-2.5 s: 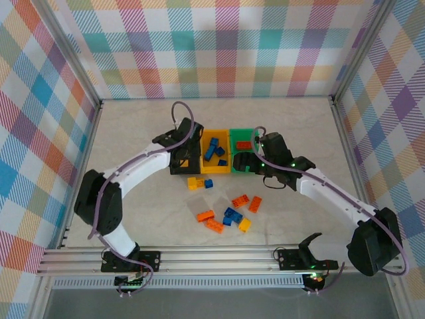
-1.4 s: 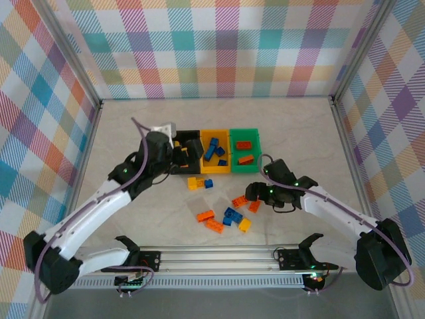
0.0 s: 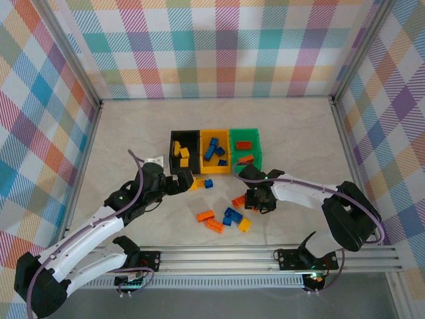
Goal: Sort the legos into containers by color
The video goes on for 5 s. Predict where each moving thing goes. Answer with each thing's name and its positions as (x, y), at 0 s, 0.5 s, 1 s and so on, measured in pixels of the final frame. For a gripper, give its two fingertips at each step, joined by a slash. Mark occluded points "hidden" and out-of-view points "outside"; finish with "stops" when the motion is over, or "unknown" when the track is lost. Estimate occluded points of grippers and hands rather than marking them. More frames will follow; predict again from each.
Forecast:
orange lego brick: (255, 204) (254, 202) (254, 200) (254, 200) (255, 200) (256, 200) hidden (242, 150) (241, 153) stops
robot's left gripper: (169, 180)/(190, 175) (169, 180)/(190, 176) (168, 181)/(189, 177) (168, 182)/(190, 178) (168, 183)/(189, 179) (169, 184)/(190, 180) (172, 185)/(192, 182) (185, 185)/(207, 187) (224, 191)/(240, 202) (232, 195)/(242, 204) (231, 197)/(236, 202)
robot's right gripper: (251, 205)/(264, 206) (251, 203)/(265, 204) (246, 196)/(263, 194) (249, 202)/(268, 200) (250, 203)/(266, 201) (252, 200)/(260, 200) (246, 169)/(253, 169) (235, 141)/(250, 142) (246, 150)/(268, 153) (259, 161)/(282, 166) (263, 159)/(286, 164)

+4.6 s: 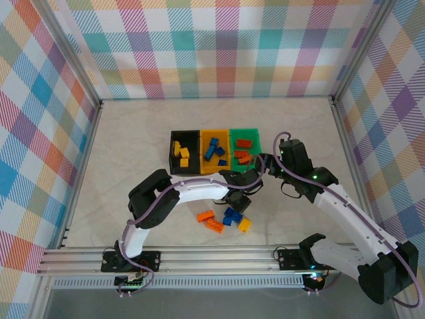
orange lego brick: hidden hidden hidden (246, 135) (248, 147) (249, 152) (249, 152) (249, 152) (249, 152) hidden hidden
blue lego brick: (230, 213) (230, 213) (230, 213) (230, 213) (230, 213) (230, 213) (230, 213) (227, 209) (223, 205) stops
blue lego brick: (237, 217) (237, 217) (237, 217) (237, 217) (237, 217) hidden hidden (231, 210) stops
robot's left gripper: (232, 196)/(241, 204) (226, 197)/(231, 201) (232, 150)/(238, 152) (240, 135)/(251, 136) (221, 138)/(243, 138) (184, 175)/(206, 175) (175, 180)/(197, 180) (171, 179)/(194, 179) (169, 181)/(192, 181) (170, 184)/(193, 184) (161, 190)/(184, 189)
robot's right gripper: (260, 160)/(283, 165) (264, 158)/(286, 164) (259, 163)/(281, 169) (254, 170)/(275, 175) (232, 193)/(252, 191) (231, 215)/(249, 209) (239, 231)/(253, 225) (238, 227)/(248, 223) (238, 214)/(247, 211) (234, 174)/(243, 173) (195, 156)/(203, 155)

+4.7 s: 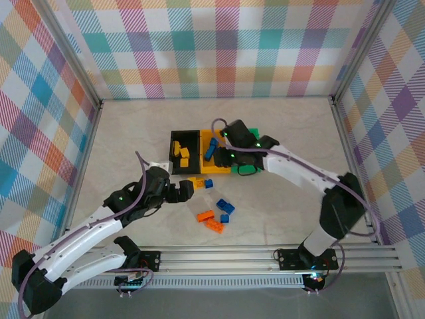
orange lego brick: (205, 215) (205, 215) (205, 215) hidden hidden hidden hidden (200, 163) hidden hidden hidden
robot's left gripper: (167, 186)/(190, 186) (160, 192)/(183, 190) (166, 196)/(188, 194) (194, 207)/(212, 213) (197, 209)/(209, 214) (196, 210)/(203, 213) (196, 209)/(200, 211) (194, 161)/(198, 162) (224, 144)/(228, 145) (242, 138)/(252, 139) (229, 138)/(253, 142)
robot's right gripper: (217, 160)/(225, 159) (185, 150)/(194, 149) (183, 148)/(201, 146) (213, 166)/(231, 164) (220, 172)/(239, 170) (222, 172)/(241, 170) (223, 172)/(242, 170) (228, 172)/(246, 171) (244, 177)/(264, 180) (249, 180)/(270, 184) (234, 191)/(254, 191)

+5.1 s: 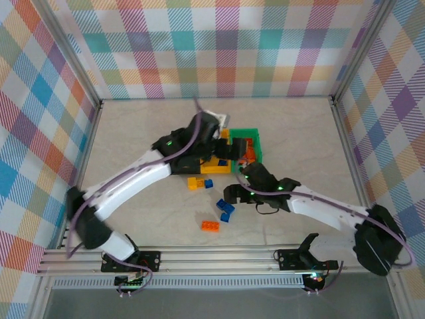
blue lego brick: (222, 204) hidden hidden hidden hidden (215, 160) stops
robot's left gripper: (219, 141)/(243, 145) (179, 175)/(203, 177) (161, 177)/(186, 176) (153, 176)/(178, 174) (159, 185)/(184, 185) (175, 196)/(198, 198) (201, 222)/(220, 237) (200, 220)/(217, 234) (203, 217)/(215, 226) (200, 213)/(213, 221) (213, 177)/(226, 184)
robot's right gripper: (227, 195)/(246, 193) (213, 204)/(229, 198) (220, 202)/(227, 199) (231, 168)/(238, 166) (220, 149)/(227, 148) (206, 143)/(225, 142) (226, 165)/(245, 165) (230, 168)/(250, 167) (231, 166)/(251, 165) (239, 164)/(259, 165) (254, 170)/(275, 173)

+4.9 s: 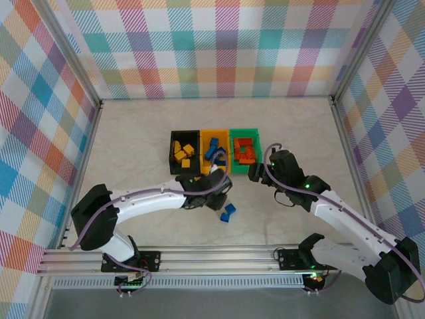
blue lego brick: (230, 209) (230, 209) (230, 209) (230, 209) (230, 209) hidden hidden hidden hidden hidden (220, 147)
robot's left gripper: (205, 190)/(219, 197) (233, 146)/(246, 152) (238, 138)/(257, 145) (211, 147)/(235, 152) (181, 186)/(203, 188) (177, 188)/(199, 189) (177, 188)/(199, 190) (180, 191)/(203, 193) (182, 192)/(204, 196) (178, 193)/(200, 197) (188, 198)/(210, 206)
robot's right gripper: (253, 169)/(275, 172) (255, 171)/(277, 176) (254, 174)/(276, 178) (234, 189)/(254, 188) (219, 204)/(237, 202) (224, 206)/(237, 204) (236, 207)/(244, 206) (239, 162)/(247, 163) (237, 145)/(245, 146) (210, 137)/(218, 136) (210, 138)/(229, 137)

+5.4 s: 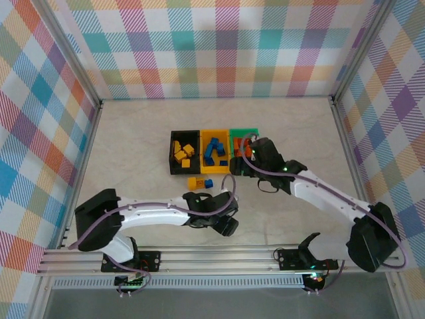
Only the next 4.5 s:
robot's left gripper: (215, 213)/(231, 224) (220, 214)/(232, 224) (219, 214)/(226, 219) (201, 170)/(209, 172) (208, 145)/(220, 147) (197, 145)/(219, 145) (170, 178)/(192, 176) (164, 181)/(186, 178) stops
robot's right gripper: (233, 164)/(253, 164) (240, 164)/(260, 165) (241, 164)/(261, 165) (242, 168)/(262, 168) (238, 173)/(256, 173) (220, 186)/(237, 183) (204, 184)/(217, 182) (210, 184)/(220, 183) (210, 183)/(224, 181) (216, 182)/(223, 181)

